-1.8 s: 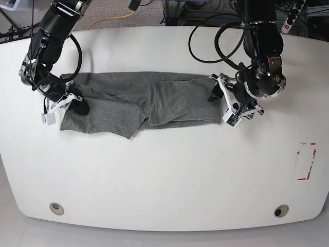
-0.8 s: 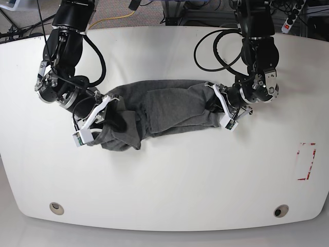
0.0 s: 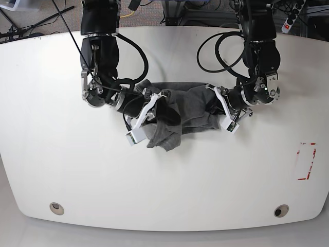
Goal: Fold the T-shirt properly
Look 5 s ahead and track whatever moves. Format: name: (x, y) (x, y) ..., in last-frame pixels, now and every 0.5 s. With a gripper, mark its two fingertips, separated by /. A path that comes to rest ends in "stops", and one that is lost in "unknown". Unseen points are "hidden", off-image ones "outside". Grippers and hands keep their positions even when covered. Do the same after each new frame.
grey T-shirt: (176, 111) (186, 110) (210, 112) (215, 112) (213, 113) (211, 114) (208, 115) (203, 105) (203, 105) stops
robot's left gripper: (212, 112)/(210, 111) (212, 112)/(210, 111) (249, 121)/(247, 120) (287, 128)/(284, 127) (238, 119)/(236, 117) (231, 101)/(229, 99) (240, 109)/(238, 108) (239, 124)/(236, 123) (243, 134)/(240, 133) (223, 109)/(221, 107) (227, 105)/(225, 103)
robot's right gripper: (176, 123)/(175, 124) (200, 121)/(186, 126) (195, 121)/(178, 133) (184, 113)/(169, 124) (195, 140)/(190, 143) (202, 145)/(197, 148) (179, 131)/(174, 135) (174, 103)/(169, 107) (174, 105)/(169, 110) (171, 92)/(166, 96) (158, 100)/(153, 105)

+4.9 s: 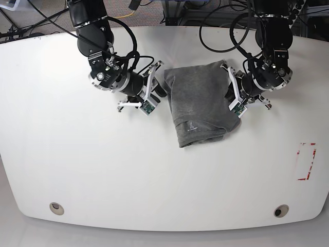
grey T-shirt: (201, 103) (201, 104) (201, 105) (228, 112) (288, 107) (315, 96) hidden (322, 92) stops
robot's left gripper: (228, 101)/(226, 99) (206, 125)/(189, 117) (200, 118)/(182, 113) (224, 116)/(206, 112) (284, 114)/(270, 106) outside/(327, 91) outside (299, 135)/(281, 131) (262, 104)/(243, 101) (253, 48)/(233, 44) (250, 3)/outside
robot's right gripper: (164, 96)/(159, 101) (153, 105)/(147, 110) (138, 109)/(133, 113) (132, 112)/(126, 116) (132, 112)/(126, 116) (132, 112)/(126, 116) (135, 115)/(129, 119) (119, 124)/(113, 126) (95, 104)/(89, 106) (100, 59)/(94, 61) (106, 6)/(100, 7)

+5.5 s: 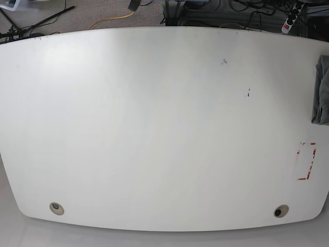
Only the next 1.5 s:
robot's left gripper: outside outside outside (240, 1)/(227, 0)
robot's right gripper: outside outside (126, 7)/(121, 7) (126, 13)/(121, 13)

